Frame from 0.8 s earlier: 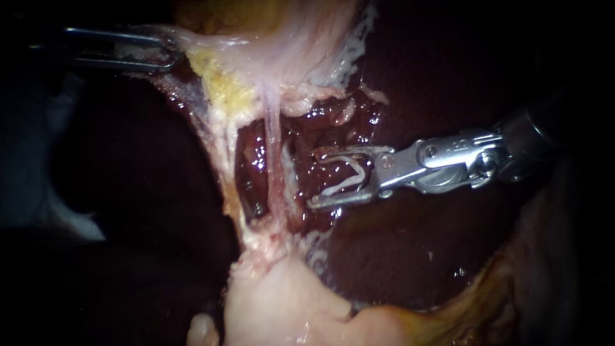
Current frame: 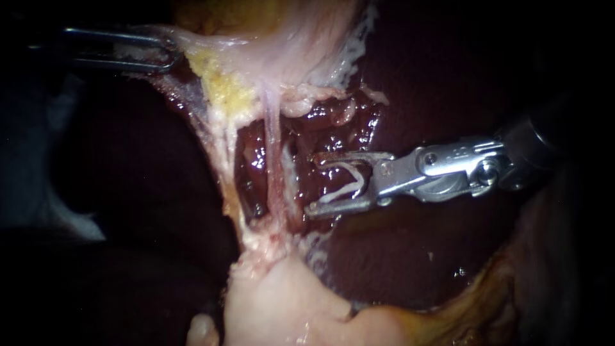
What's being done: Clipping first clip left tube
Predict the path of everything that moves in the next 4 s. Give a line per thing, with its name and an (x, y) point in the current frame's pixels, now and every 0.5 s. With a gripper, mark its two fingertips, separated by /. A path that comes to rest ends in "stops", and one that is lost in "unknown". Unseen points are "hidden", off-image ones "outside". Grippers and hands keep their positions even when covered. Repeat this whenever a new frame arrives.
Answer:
white surgical clip: (342, 182) (342, 202) (321, 220) (298, 216) (277, 219) (251, 227) (223, 242) (210, 256) (200, 261)
pale yellowish tissue tube: (226, 185) (226, 185) (226, 185) (226, 185) (226, 185) (225, 186) (221, 190) (214, 196) (209, 199)
right gripper: (314, 159)/(307, 212) (309, 179)/(304, 236) (284, 197)/(281, 258) (263, 195)/(258, 252) (244, 200)/(240, 255) (217, 210)/(216, 265) (189, 226)/(188, 281) (175, 242)/(175, 295) (166, 254)/(165, 283)

